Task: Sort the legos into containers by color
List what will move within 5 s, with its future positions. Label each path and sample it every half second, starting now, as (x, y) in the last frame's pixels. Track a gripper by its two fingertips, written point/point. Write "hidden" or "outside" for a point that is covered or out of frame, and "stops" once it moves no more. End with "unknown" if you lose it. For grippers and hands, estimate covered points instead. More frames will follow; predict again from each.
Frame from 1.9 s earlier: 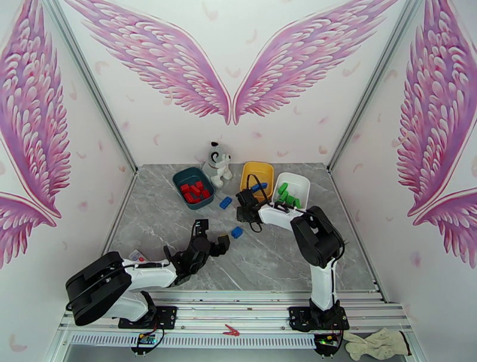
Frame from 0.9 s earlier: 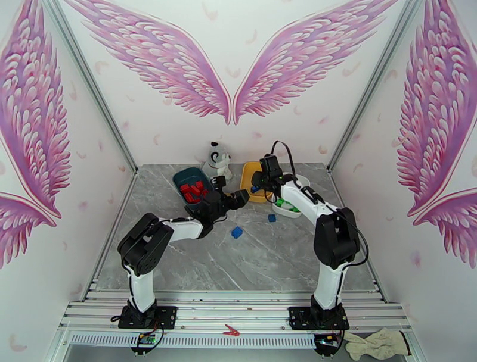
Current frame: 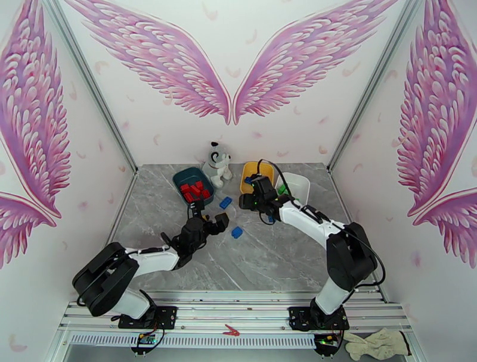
blue lego brick: (237, 232) hidden hidden hidden hidden hidden hidden hidden hidden (249, 192) hidden
left gripper: (208, 217)/(224, 215) (190, 234)/(208, 231) (181, 244)/(200, 241) (179, 247)/(198, 244) (179, 247)/(198, 244) (179, 247)/(198, 244) (188, 245)/(206, 243) (197, 237)/(214, 234) (218, 211)/(234, 209) (222, 204)/(238, 202) (202, 219)/(220, 215)
right gripper: (241, 207)/(244, 196) (230, 237)/(233, 225) (225, 247)/(228, 234) (223, 246)/(226, 234) (220, 241)/(223, 231) (217, 235)/(220, 227) (218, 232)/(222, 225) (224, 230)/(227, 222) (245, 203)/(248, 195) (251, 185)/(254, 175) (236, 196)/(239, 184)

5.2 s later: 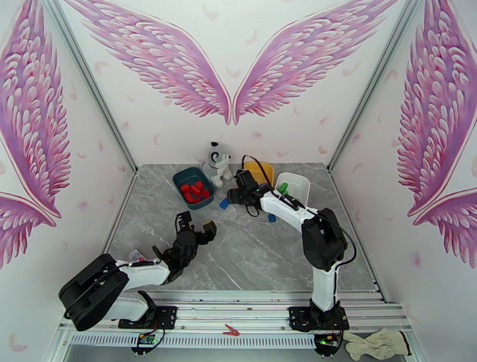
long blue lego brick: (225, 203) hidden (225, 203) hidden hidden hidden hidden hidden hidden (263, 190) (263, 190)
left gripper: (193, 226)/(211, 222) (177, 237)/(197, 231) (175, 239)/(194, 233) (187, 230)/(205, 225) (199, 221)/(217, 217) (210, 213)/(227, 209) (217, 209)/(234, 207) (219, 210)/(236, 208) (214, 218)/(232, 216) (209, 226)/(227, 224) (210, 225)/(228, 223)
right gripper: (229, 203)/(232, 191) (217, 209)/(221, 198) (216, 205)/(222, 197) (222, 205)/(227, 197) (228, 205)/(233, 198) (235, 205)/(239, 198) (245, 202)/(249, 192) (253, 204)/(257, 193) (257, 215)/(261, 204) (262, 226)/(265, 215) (261, 222)/(265, 213)

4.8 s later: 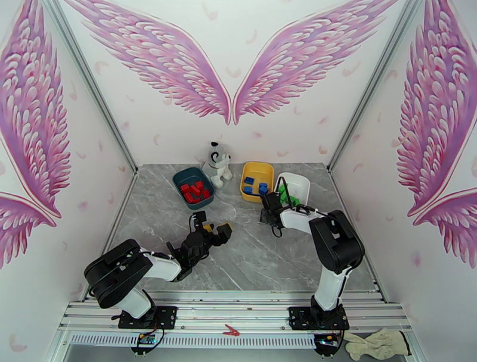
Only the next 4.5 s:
left gripper: (209, 226)/(227, 224) (212, 224)/(230, 222) (221, 203)/(237, 200) (224, 179)/(240, 177) (196, 178)/(217, 177) (151, 184)/(182, 181) (138, 209)/(169, 203) (139, 215)/(168, 210) (138, 214)/(167, 209) (137, 213)/(165, 208)
right gripper: (262, 222)/(265, 212) (261, 222)/(264, 215) (249, 214)/(252, 206) (249, 186)/(252, 177) (257, 187)/(266, 177) (276, 183)/(301, 182) (284, 197)/(315, 201) (286, 210)/(316, 212) stops

